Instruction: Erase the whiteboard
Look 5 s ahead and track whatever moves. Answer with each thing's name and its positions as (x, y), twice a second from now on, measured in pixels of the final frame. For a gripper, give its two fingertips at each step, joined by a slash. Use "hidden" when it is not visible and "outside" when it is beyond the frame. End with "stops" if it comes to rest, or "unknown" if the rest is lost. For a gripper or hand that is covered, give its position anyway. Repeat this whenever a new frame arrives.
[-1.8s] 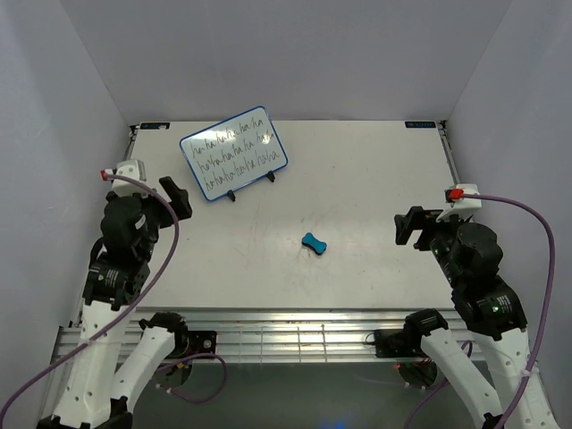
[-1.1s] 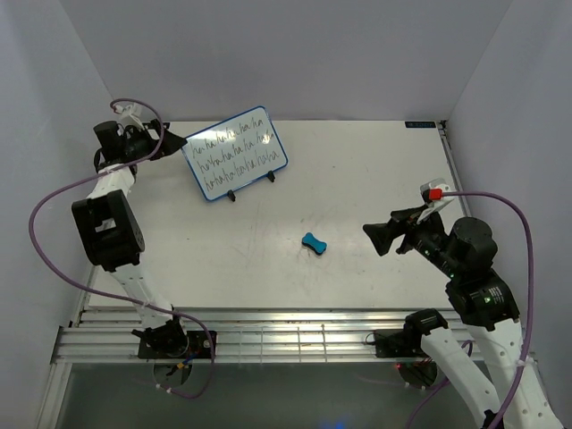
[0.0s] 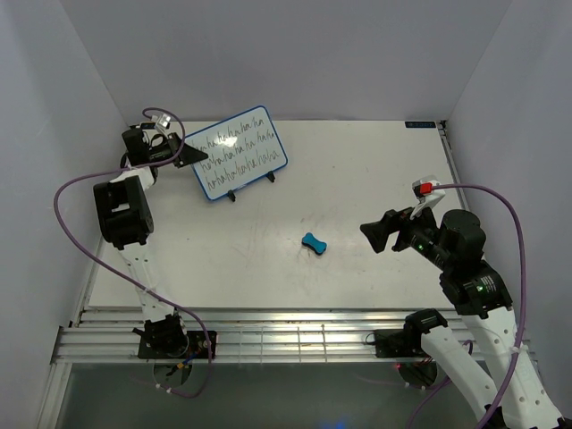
blue-framed whiteboard: (235, 153) (237, 141) (249, 148) (260, 187) (250, 224) (240, 226) (240, 226) (241, 226) (242, 227) (265, 243) (277, 248)
blue bone-shaped eraser: (314, 243) (314, 243) (314, 243) (314, 243) (314, 243) (314, 243) (314, 243) (314, 243) (315, 242) (300, 223) (271, 225)
robot's left gripper: (206, 155)/(206, 155) (209, 146)/(209, 146) (221, 111)/(221, 111) (227, 192)/(227, 192) (222, 223)/(222, 223) (216, 225)/(217, 225) (218, 225)/(219, 225) (219, 226)/(219, 226) (219, 226)/(219, 226) (240, 236)/(240, 236) (249, 239)/(249, 239)
robot's right gripper: (361, 225)/(387, 215) (361, 225)/(387, 215) (365, 217)/(392, 216) (345, 229)/(370, 219) (314, 246)/(331, 232) (310, 247)/(321, 236) (309, 243)/(315, 237) (309, 243)/(316, 236) (311, 243)/(316, 238) (304, 215)/(309, 211) (258, 234)/(263, 228)

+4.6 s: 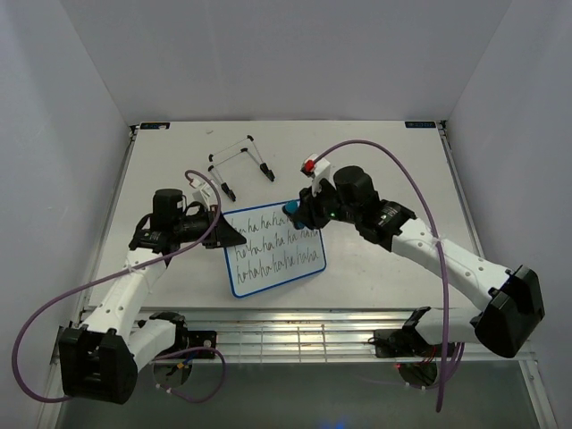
blue bone-shaped eraser: (294, 215) (262, 229) (259, 228) (295, 220) (275, 223) (251, 226) (272, 221) (305, 213) (287, 231) (300, 237) (327, 233)
robot's right gripper: (292, 215)/(297, 211) (256, 233)/(260, 227) (256, 227)/(261, 222) (299, 219)/(304, 215) (284, 222)/(289, 217) (246, 228)/(250, 223) (275, 215)/(280, 211) (314, 208)/(319, 206) (284, 230)/(289, 227) (291, 239)/(296, 236) (329, 236)/(335, 235)

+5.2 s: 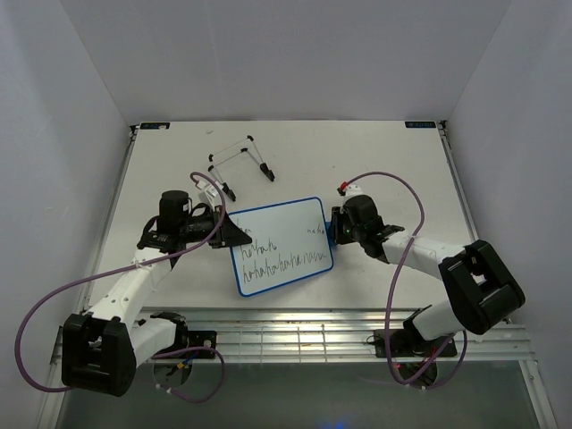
blue-framed whiteboard: (281, 247) (282, 248) (282, 248) (282, 247) (281, 246) (281, 246) (282, 248) (281, 245) (278, 240) (276, 236) (276, 235)
blue bone-shaped eraser: (331, 233) (330, 223) (320, 222) (299, 236) (315, 228) (325, 226) (328, 230) (298, 239) (254, 252) (265, 240) (282, 227)
robot's right gripper: (327, 232)/(333, 231) (333, 220)/(339, 219) (312, 225)/(317, 223) (299, 234)/(304, 231) (318, 225)/(322, 223) (322, 222)/(327, 221) (340, 220)/(345, 219) (292, 248)/(296, 245) (252, 253)/(257, 248) (276, 233)/(281, 230) (282, 226)/(288, 224)

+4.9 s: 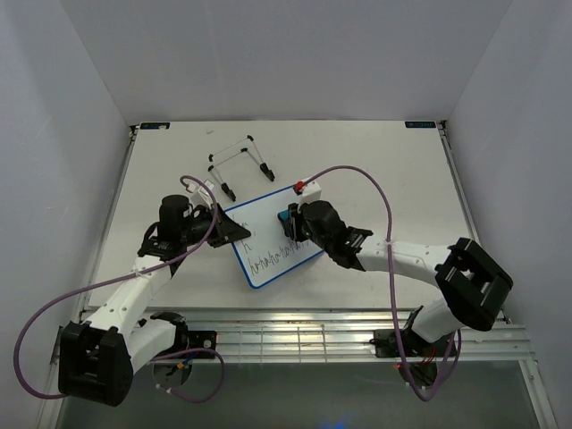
blue-framed whiteboard: (275, 235) (277, 238) (276, 237) (275, 235) (276, 236) (274, 232) (270, 225) (272, 227) (272, 228) (285, 248) (277, 239)
blue bone-shaped eraser: (286, 223) (253, 252) (259, 254) (293, 251) (251, 274) (266, 259) (312, 227) (305, 230) (323, 224) (337, 224) (354, 227)
robot's left gripper: (250, 233)/(251, 233) (251, 236)/(251, 235) (251, 236)/(252, 236) (250, 234)/(251, 234) (250, 235)/(251, 235) (250, 233)/(250, 232) (247, 229)/(247, 228) (248, 230)/(248, 230) (248, 230)/(249, 230) (255, 246)/(255, 246) (249, 237)/(249, 237)
robot's right gripper: (285, 223)/(290, 220) (251, 254)/(256, 250) (252, 256)/(257, 252) (303, 246)/(308, 244) (244, 278)/(249, 274) (273, 253)/(278, 250) (312, 224)/(317, 223) (298, 231)/(303, 229) (315, 224)/(319, 223) (338, 221)/(344, 221) (352, 226)/(358, 225)

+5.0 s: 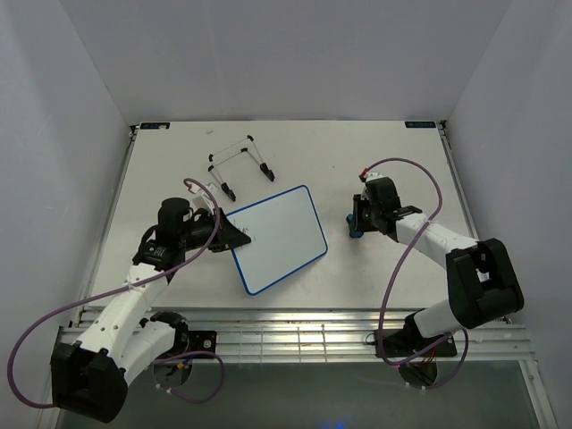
blue-framed whiteboard: (277, 240) (275, 235) (287, 235) (304, 244) (317, 232) (321, 229) (326, 226) (337, 219) (362, 211) (400, 202) (428, 202)
robot's left gripper: (249, 238)/(249, 238) (248, 235)/(248, 235) (254, 238)/(254, 238) (262, 239)/(262, 240) (271, 216)/(271, 216) (274, 211)/(274, 211) (280, 206)/(280, 207) (292, 187)/(287, 195) (275, 156)/(281, 166) (307, 190)/(329, 194) (311, 222)/(338, 219)
robot's right gripper: (353, 224)/(358, 224) (345, 226)/(365, 225) (328, 206)/(346, 193) (338, 224)/(350, 208) (344, 244)/(348, 231) (353, 235)/(360, 225) (357, 234)/(357, 234) (363, 227)/(363, 227) (379, 210)/(379, 210) (412, 200)/(412, 200) (439, 200)/(440, 200)

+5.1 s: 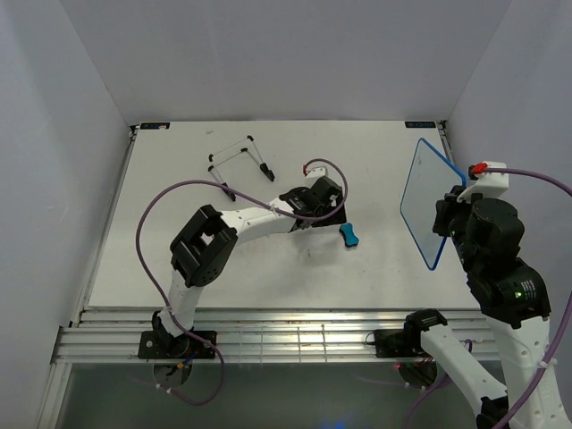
blue-framed whiteboard: (432, 203) (436, 205) (436, 206) (435, 207) (431, 208) (429, 210) (429, 211) (400, 219) (352, 224) (336, 234) (335, 231)
blue bone-shaped eraser: (349, 235) (349, 235) (349, 235) (349, 235) (350, 237) (351, 238) (351, 239) (318, 236) (282, 221) (301, 210) (303, 211)
robot's left gripper: (315, 220)/(342, 217) (327, 232)/(355, 228) (334, 231)/(353, 228) (336, 231)/(349, 230) (337, 232)/(354, 231) (339, 235)/(354, 235) (342, 236)/(353, 236) (310, 232)/(321, 233) (272, 216)/(283, 216) (302, 204)/(311, 207) (298, 203)/(307, 206)
robot's right gripper: (440, 201)/(440, 201) (446, 205)/(446, 205) (444, 206)/(445, 206) (443, 207)/(443, 207) (438, 209)/(438, 209) (436, 209)/(437, 209) (436, 211)/(436, 211) (408, 214)/(409, 214) (365, 218)/(366, 218) (352, 225)/(353, 225) (355, 222)/(355, 222)

